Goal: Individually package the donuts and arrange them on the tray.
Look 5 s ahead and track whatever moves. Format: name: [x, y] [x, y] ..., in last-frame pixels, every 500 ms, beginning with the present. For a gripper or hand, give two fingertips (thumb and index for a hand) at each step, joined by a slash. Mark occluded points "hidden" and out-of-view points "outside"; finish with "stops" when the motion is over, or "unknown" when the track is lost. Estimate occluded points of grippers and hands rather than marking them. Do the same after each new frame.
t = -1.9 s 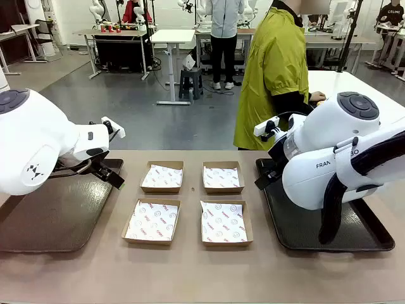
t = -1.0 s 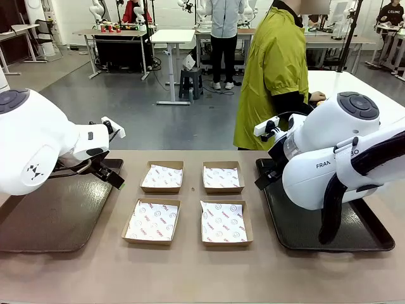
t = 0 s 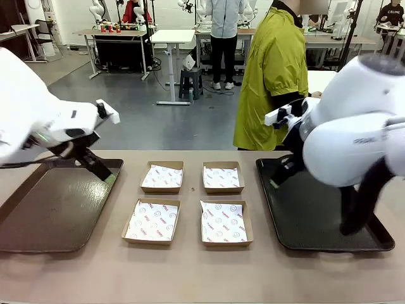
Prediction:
small black serving tray: hidden [330, 111] [327, 107] [322, 100] [310, 100] [280, 104] [234, 107] [203, 116] [192, 126] [186, 129] [180, 132]
dark donut with white drizzle: hidden hidden [321, 107] [311, 98] [294, 96] [262, 98] [219, 98] [194, 104] [185, 112] [175, 115] [168, 119]
yellow frosted donut: hidden [325, 105] [318, 101] [311, 92] [304, 92] [280, 96] [243, 98] [220, 107] [214, 117] [207, 119] [201, 121]
red frosted donut: hidden hidden [344, 110] [336, 101] [316, 101] [277, 105] [225, 106] [190, 114] [177, 125] [169, 130] [164, 134]
chocolate sprinkle donut: hidden hidden [340, 103] [336, 95] [329, 96] [299, 103] [250, 107] [218, 118] [208, 130] [205, 134] [201, 136]
hand on the left: outside outside outside [321, 110]/[314, 116] [289, 104]/[282, 110] [248, 104]/[240, 109] [198, 102]/[193, 107] [168, 106]/[164, 110] [156, 114]/[150, 117] [143, 118]/[137, 121] [134, 123]/[129, 128]
hand on the right: [318, 99]/[324, 97] [319, 100]/[325, 97] [314, 96]/[321, 95] [314, 88]/[320, 87] [319, 91]/[325, 90] [301, 97]/[307, 98] [263, 103]/[269, 106] [240, 115]/[246, 119] [235, 126]/[241, 130] [233, 128]/[239, 132] [227, 128]/[234, 132]
robot's left gripper: [115, 181]/[97, 164] [62, 189]/[47, 169] [69, 188]/[54, 168] [70, 168]/[63, 170] [37, 134]/[48, 163] [17, 142]/[23, 171] [11, 145]/[17, 175] stops
robot's right gripper: [293, 168]/[271, 183] [342, 184]/[320, 203] [346, 184]/[324, 204] [343, 197]/[329, 196] [371, 185]/[383, 156] [383, 191]/[397, 163] stops

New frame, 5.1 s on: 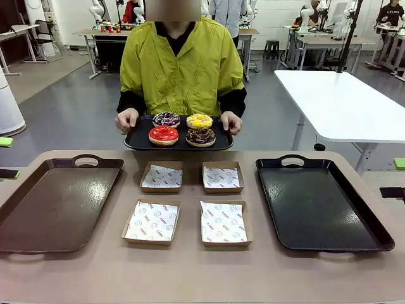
small black serving tray: [179, 132] [183, 130] [192, 126] [198, 122] [200, 120] [204, 119] [205, 118] [205, 117] stops
dark donut with white drizzle: [166, 120] [169, 117] [179, 114] [186, 111] [188, 109] [190, 108] [192, 107] [192, 106] stops
yellow frosted donut: [199, 122] [202, 118] [211, 115] [216, 113] [218, 111] [220, 110] [221, 109] stops
red frosted donut: [163, 136] [167, 132] [177, 128] [183, 123] [185, 120] [190, 120] [191, 118] [192, 118] stops
chocolate sprinkle donut: [201, 137] [204, 134] [212, 129] [217, 126] [218, 123] [222, 122] [223, 120] [223, 120] stops
hand on the left: [133, 125]/[127, 130] [136, 123]/[132, 127] [148, 119]/[143, 123] [157, 116]/[151, 119] [161, 114]/[155, 117] [163, 115]/[158, 117] [164, 112]/[158, 116] [165, 111]/[159, 115] [166, 111]/[160, 115] stops
hand on the right: [226, 129]/[233, 132] [228, 126]/[234, 129] [237, 123]/[243, 126] [239, 120]/[246, 123] [240, 118]/[247, 121] [241, 118]/[249, 122] [243, 117]/[251, 120] stops
robot's left gripper: [11, 146]/[17, 175] [11, 146]/[17, 175] [12, 146]/[18, 175] [58, 114]/[47, 139] [117, 130]/[91, 143] [138, 156]/[112, 160] [151, 169]/[125, 170] [154, 172]/[129, 172] [154, 172]/[128, 172] [155, 173]/[129, 172] [149, 177]/[140, 176]

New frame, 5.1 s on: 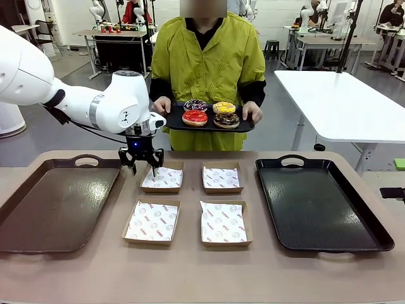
paper-lined cardboard box: [163, 177] [163, 177] [161, 177] [161, 165] [160, 139] [160, 131] stops
small black serving tray: [208, 117] [209, 117] [208, 118] [207, 118] [206, 118] [209, 120] [211, 121] [214, 122] [216, 122] [215, 124] [208, 126]
dark donut with white drizzle: [196, 106] [196, 106] [195, 107] [194, 107] [194, 107] [195, 108] [191, 112] [178, 120] [167, 127] [164, 132] [165, 134]
red frosted donut: [195, 118] [195, 118] [194, 118] [193, 118] [192, 119] [194, 122] [196, 124] [199, 124] [201, 125] [199, 126] [193, 127]
chocolate sprinkle donut: [227, 120] [227, 120] [227, 120] [226, 121] [224, 121] [226, 123] [228, 124] [231, 125] [233, 126] [231, 127] [225, 128]
hand on the left: [168, 112]/[163, 115] [168, 112]/[163, 115] [168, 113]/[162, 115] [167, 112]/[160, 114] [164, 109]/[159, 111] [180, 106]/[184, 108] [185, 116]/[203, 115] [168, 122]/[193, 123] [152, 127]/[185, 130] [152, 124]/[176, 129] [163, 117]/[163, 120]
hand on the right: [245, 119]/[253, 122] [245, 119]/[254, 122] [245, 120]/[254, 122] [249, 118]/[254, 121] [249, 118]/[253, 121] [250, 119]/[255, 122] [252, 120]/[257, 122] [254, 120]/[259, 122] [257, 120]/[261, 123] [255, 122]/[260, 124] [249, 124]/[254, 127]
robot's left gripper: [147, 176]/[143, 176] [146, 175]/[144, 175] [146, 175]/[145, 175] [144, 164]/[144, 164] [141, 130]/[141, 129] [141, 125]/[141, 124] stops

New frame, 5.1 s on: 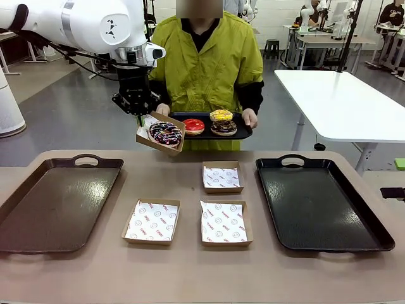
paper-lined cardboard box: [161, 134] [145, 132] [104, 141] [82, 160] [80, 163] [79, 163] [78, 164] [77, 165] [81, 168] [85, 171] [89, 171]
small black serving tray: [207, 126] [198, 125] [194, 123] [196, 119] [204, 115] [206, 114] [204, 115] [201, 115] [200, 115] stops
dark donut with white drizzle: [165, 134] [150, 132] [110, 143] [88, 162] [86, 165] [86, 165] [83, 166] [83, 167] [86, 170] [89, 173] [94, 173]
yellow frosted donut: [221, 116] [212, 116] [210, 114] [212, 111] [220, 107] [222, 106] [220, 108] [217, 107] [216, 106] stops
red frosted donut: [192, 127] [184, 125] [181, 123] [182, 119] [191, 115] [193, 114] [191, 116] [188, 116] [185, 115] [183, 114] [182, 113]
chocolate sprinkle donut: [223, 128] [215, 126] [213, 124] [214, 120] [223, 117] [224, 116] [222, 118] [219, 118] [216, 117] [214, 117] [213, 116]
hand on the left: [166, 115]/[160, 118] [157, 115]/[151, 119] [152, 119]/[147, 122] [154, 114]/[148, 118] [163, 108]/[158, 113] [166, 106]/[160, 112] [164, 107]/[158, 113] [162, 108]/[155, 114] [161, 107]/[154, 112] stops
hand on the right: [247, 124]/[252, 127] [239, 123]/[244, 126] [237, 120]/[242, 124] [238, 117]/[243, 121] [242, 113]/[250, 117] [242, 113]/[251, 117] [241, 115]/[249, 118] outside outside outside outside
robot's left gripper: [142, 125]/[141, 125] [130, 121]/[130, 121] [81, 133]/[81, 133] [62, 152]/[62, 152] [61, 154]/[61, 154] [62, 154]/[61, 154] [58, 156]/[58, 156] [60, 160]/[59, 160] [63, 164]/[63, 164] [66, 166]/[65, 166] [72, 165]/[71, 165]
robot's right gripper: [383, 193]/[395, 165] [375, 178]/[380, 151] [331, 128]/[316, 103] [286, 149]/[262, 134] [282, 152]/[257, 138] [283, 152]/[257, 137] [265, 154]/[236, 147] [255, 161]/[227, 157] [254, 164]/[226, 160] stops

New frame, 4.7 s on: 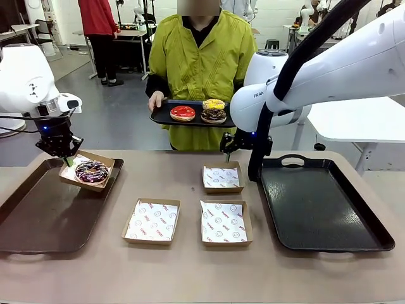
paper-lined cardboard box: [223, 177] [223, 177] [223, 177] [223, 177] [223, 177] [222, 177] [221, 177] [222, 165] [221, 147] [219, 136] [218, 136]
hand on the left: [158, 106]/[152, 111] [158, 106]/[152, 111] [158, 106]/[152, 111] [159, 106]/[152, 111] [160, 106]/[153, 111] [160, 107]/[153, 111] [161, 107]/[154, 112] [160, 107]/[153, 112] [159, 105]/[152, 112] [158, 94]/[149, 105] [208, 105]/[219, 94]
robot's left gripper: [69, 166]/[69, 166] [74, 166]/[73, 166] [76, 167]/[76, 167] [76, 168]/[76, 168] [87, 166]/[63, 166] [88, 165]/[63, 165] [88, 164]/[62, 164] [81, 157]/[56, 163] [36, 157]/[20, 173] outside outside
robot's right gripper: [255, 163]/[228, 160] [252, 169]/[227, 167] [253, 175]/[227, 173] [252, 175]/[227, 174] [239, 177]/[236, 177] [241, 177]/[237, 177] [239, 176]/[239, 176] [242, 168]/[242, 168] [244, 142]/[243, 142] [241, 131]/[241, 131] [240, 132]/[240, 132]

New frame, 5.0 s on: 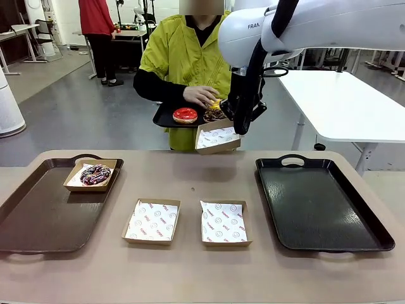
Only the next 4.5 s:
paper-lined cardboard box: [218, 136] [218, 136] [218, 137] [218, 138] [218, 138] [236, 138] [265, 138] [294, 139] [301, 149] [302, 152]
small black serving tray: [200, 114] [201, 117] [203, 121] [205, 124] [202, 123] [198, 122] [194, 123] [189, 123] [195, 121] [201, 121]
yellow frosted donut: [216, 105] [216, 104] [211, 117] [215, 130] [216, 137] [231, 138] [260, 139] [288, 140] [296, 151] [296, 154]
red frosted donut: [185, 115] [185, 118] [189, 122] [191, 125] [188, 124] [184, 123] [180, 124] [176, 125] [180, 122] [187, 121]
chocolate sprinkle donut: [216, 117] [216, 118] [220, 122] [222, 124] [220, 124] [217, 123] [212, 124] [208, 125] [213, 123] [220, 123]
hand on the left: [208, 105]/[219, 94] [211, 109]/[224, 98] [199, 124]/[219, 111] [204, 136]/[225, 122] [179, 126]/[182, 128] [157, 118]/[148, 128] [152, 119]/[145, 126] [147, 120]/[141, 124] [152, 117]/[146, 121] [159, 115]/[153, 119]
hand on the right: outside outside outside outside outside outside outside [233, 120]/[237, 124] [239, 119]/[243, 123] [245, 119]/[249, 124]
robot's left gripper: outside outside outside outside outside outside outside [30, 145]/[9, 164] [88, 164]/[57, 173] [122, 189]/[89, 191]
robot's right gripper: [240, 132]/[240, 132] [240, 132]/[240, 132] [240, 132]/[240, 132] [240, 132]/[240, 132] [240, 132]/[240, 132] [240, 132]/[240, 132] [256, 128]/[256, 128] [314, 130]/[314, 130] [322, 144]/[322, 144] [322, 146]/[322, 146]

